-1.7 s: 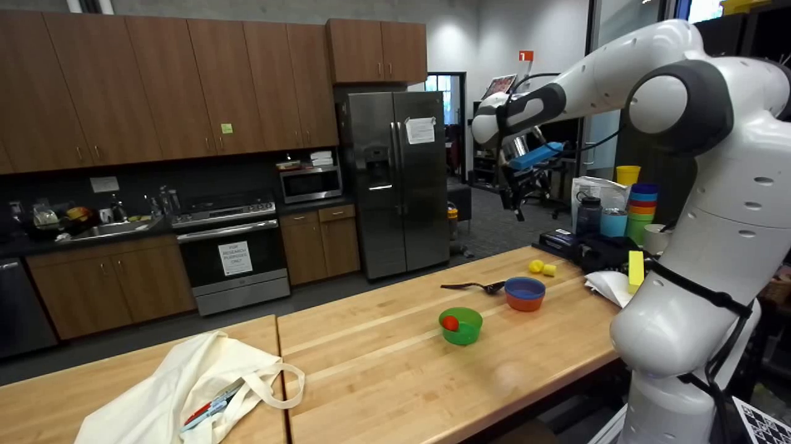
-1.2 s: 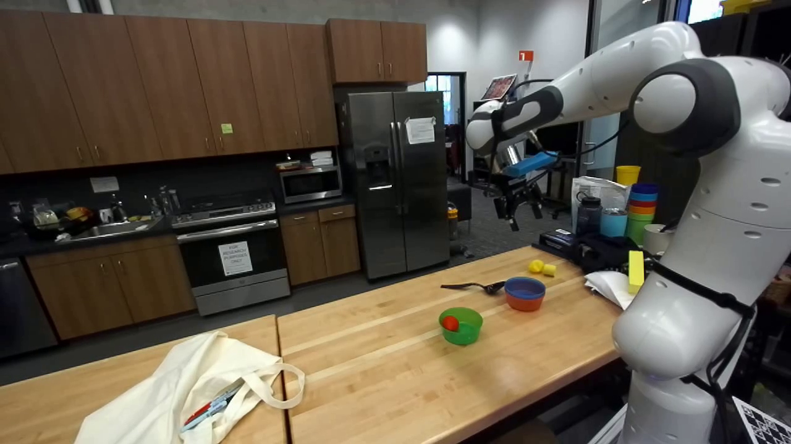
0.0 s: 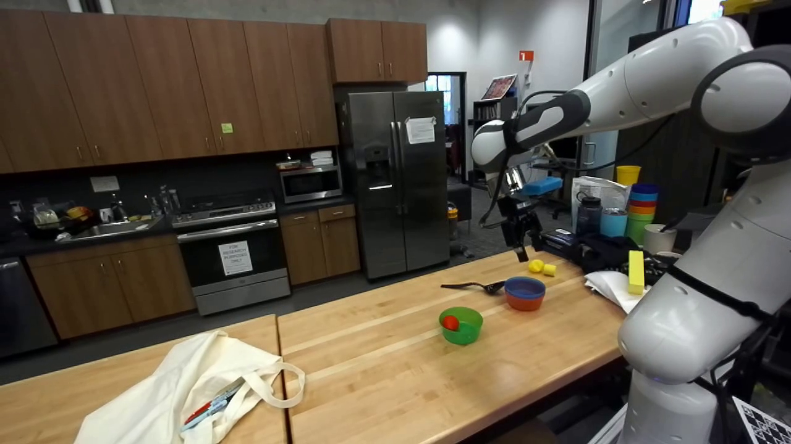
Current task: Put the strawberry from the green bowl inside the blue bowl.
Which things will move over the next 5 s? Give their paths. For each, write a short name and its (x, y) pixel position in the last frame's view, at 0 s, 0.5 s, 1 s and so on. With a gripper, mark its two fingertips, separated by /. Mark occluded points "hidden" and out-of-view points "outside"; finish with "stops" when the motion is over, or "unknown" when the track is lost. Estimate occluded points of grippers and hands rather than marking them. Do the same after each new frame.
gripper: (540, 253)/(526, 263) (533, 256)/(518, 266) (508, 266)/(493, 275) (494, 269)/(478, 279) (491, 272)/(476, 283) (491, 272)/(476, 283) (489, 274)/(472, 284) (477, 289)/(459, 303) (472, 302)/(451, 315) (471, 313)/(451, 324) (467, 319)/(451, 327)

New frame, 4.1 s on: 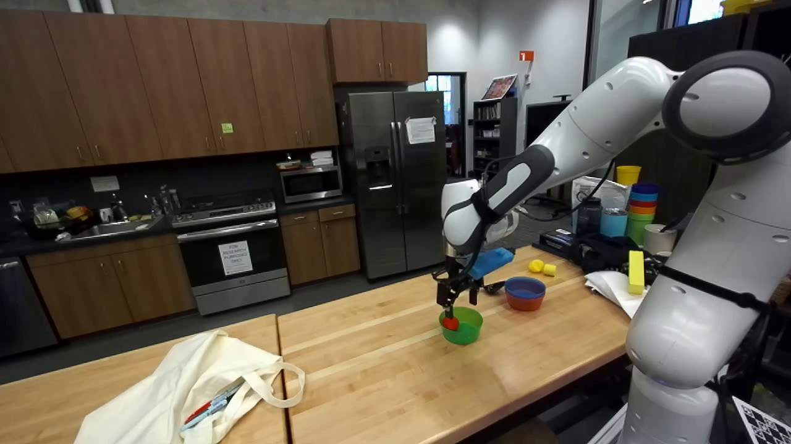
red strawberry: (451, 323) (451, 323) (451, 323) (451, 323) (453, 323) (460, 325) (465, 327) (466, 327) stops
gripper: (472, 306)/(450, 318) (469, 317)/(453, 326) (466, 318)/(448, 327) (460, 310)/(437, 322) (456, 312)/(440, 320) (456, 316)/(443, 322) (460, 308)/(437, 317) (463, 302)/(441, 310) (472, 312)/(451, 321) (482, 318)/(462, 326) (480, 328)/(471, 331)

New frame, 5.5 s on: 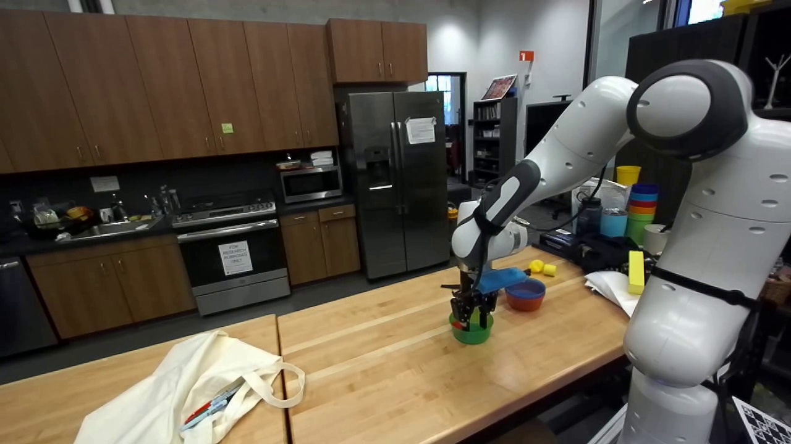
gripper: (483, 328)/(467, 334) (482, 320)/(458, 328) (475, 321)/(452, 330) (470, 321)/(448, 329) (461, 321)/(439, 327) (448, 326)/(437, 329) (446, 326)/(441, 327) (455, 322)/(439, 326) (457, 309)/(436, 315) (468, 302)/(446, 308) (478, 309)/(454, 316)

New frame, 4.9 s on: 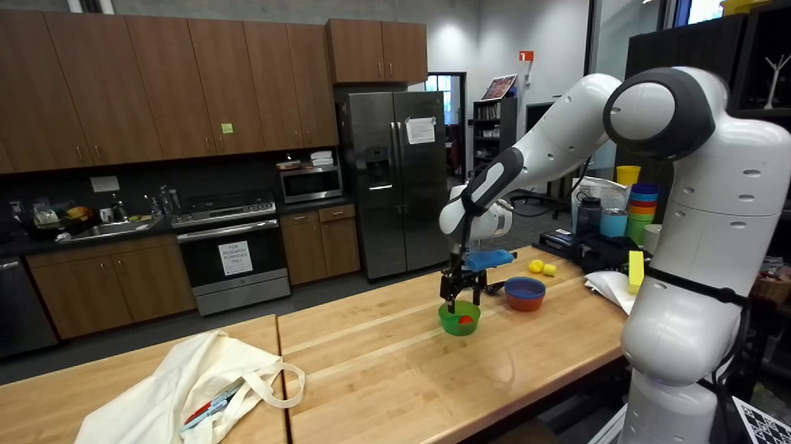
gripper: (475, 306)/(452, 313) (483, 316)/(459, 325) (481, 328)/(467, 334) (484, 321)/(461, 331) (477, 312)/(454, 322) (472, 308)/(449, 317) (472, 310)/(448, 318) (475, 311)/(453, 318) (469, 319)/(460, 321) (465, 320)/(462, 321) (482, 324)/(467, 331)

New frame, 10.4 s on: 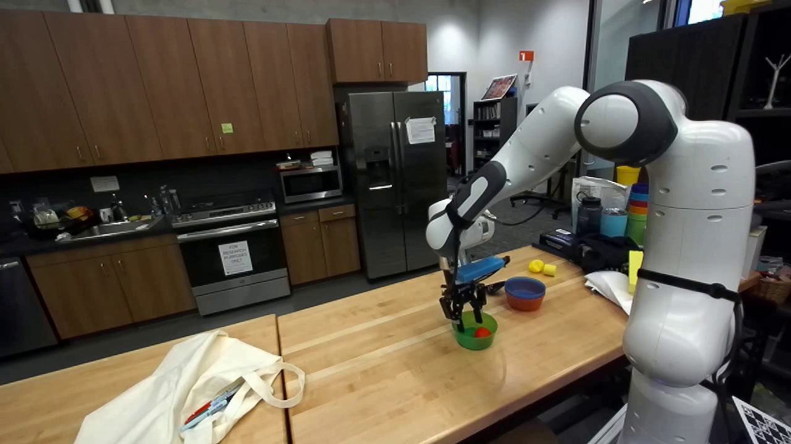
red strawberry: (482, 333) (482, 333) (482, 333) (482, 333) (483, 333) (480, 326) (482, 311) (487, 294) (492, 276) (499, 268) (504, 268)
gripper: (479, 324)/(463, 332) (483, 325)/(464, 335) (488, 326)/(468, 337) (491, 333)/(476, 341) (491, 334)/(478, 341) (487, 326)/(474, 333) (485, 313)/(472, 319) (490, 294)/(477, 300) (499, 275)/(486, 280) (507, 268)/(494, 272) (514, 267)/(500, 271)

